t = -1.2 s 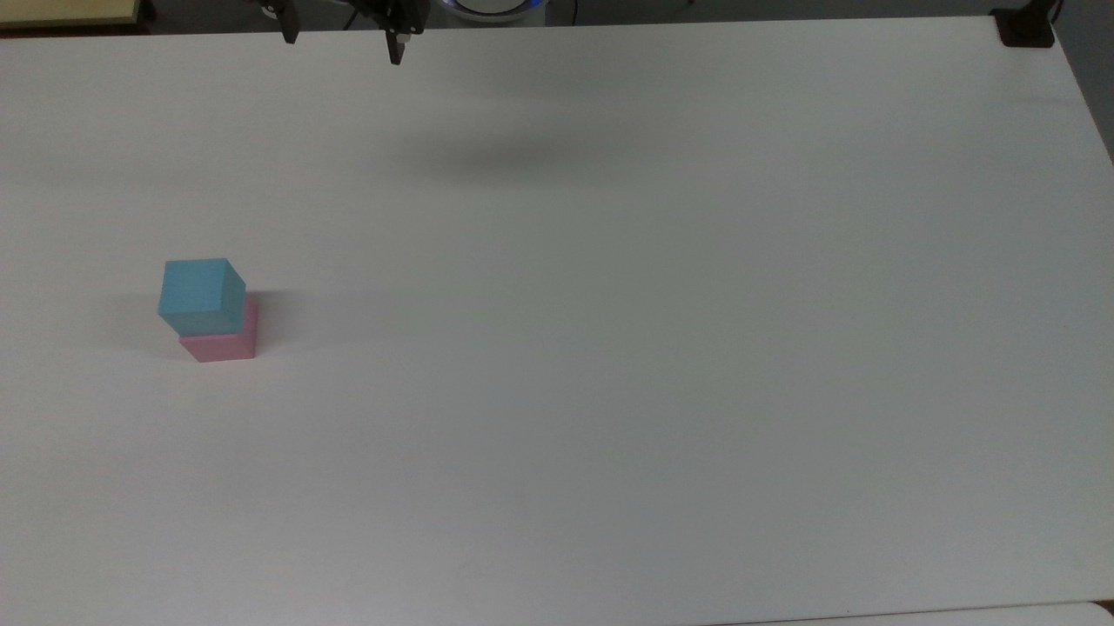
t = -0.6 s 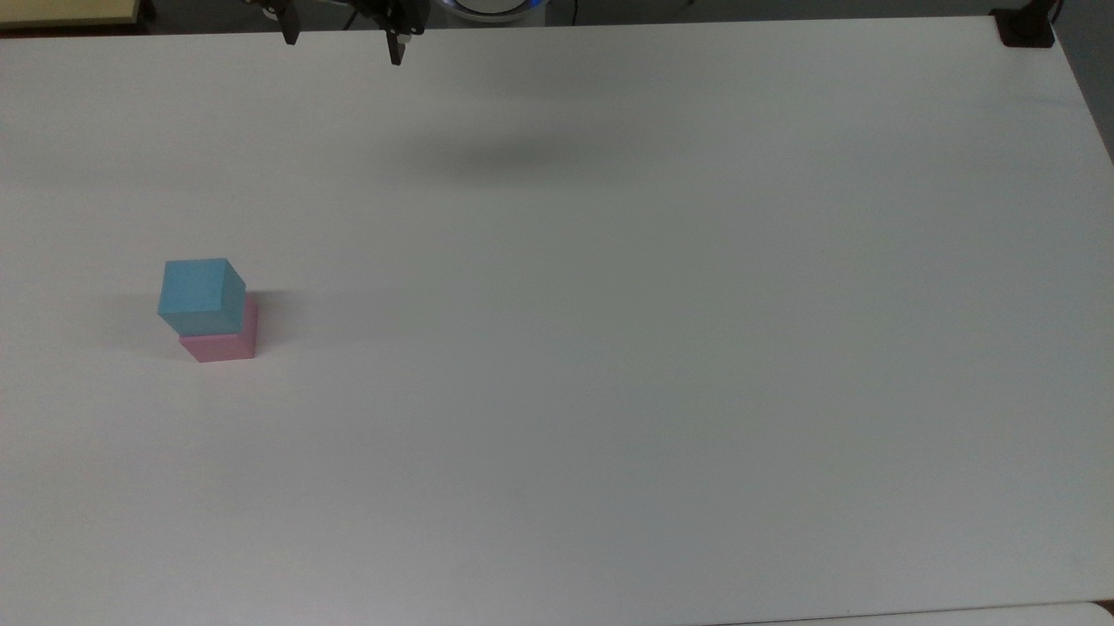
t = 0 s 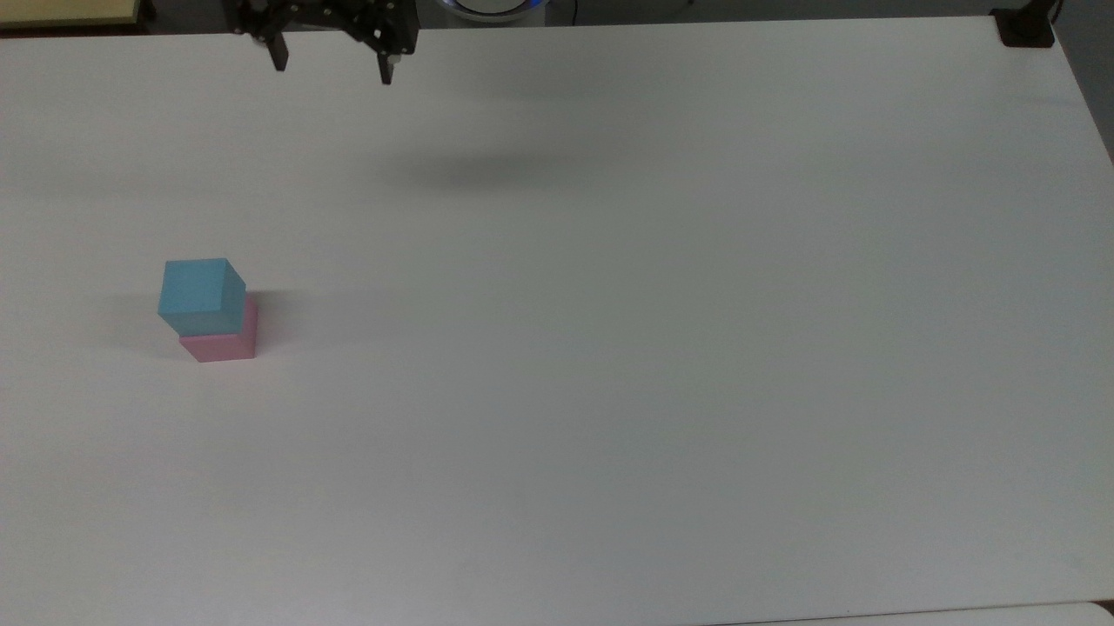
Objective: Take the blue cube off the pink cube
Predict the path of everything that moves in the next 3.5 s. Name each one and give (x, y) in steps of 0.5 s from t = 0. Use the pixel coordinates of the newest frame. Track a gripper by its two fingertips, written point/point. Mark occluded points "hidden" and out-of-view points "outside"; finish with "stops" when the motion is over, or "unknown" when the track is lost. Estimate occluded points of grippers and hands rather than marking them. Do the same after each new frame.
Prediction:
blue cube: (202, 297) (202, 297) (202, 297) (200, 298) (237, 308) (367, 331) (451, 345) (444, 346)
gripper: (285, 65)/(381, 78) (195, 151)/(287, 153) (142, 237)/(230, 240) (163, 276)/(246, 279) (181, 291)/(236, 293) (366, 320)/(417, 318) (410, 333)/(472, 332) (395, 240)/(482, 238)

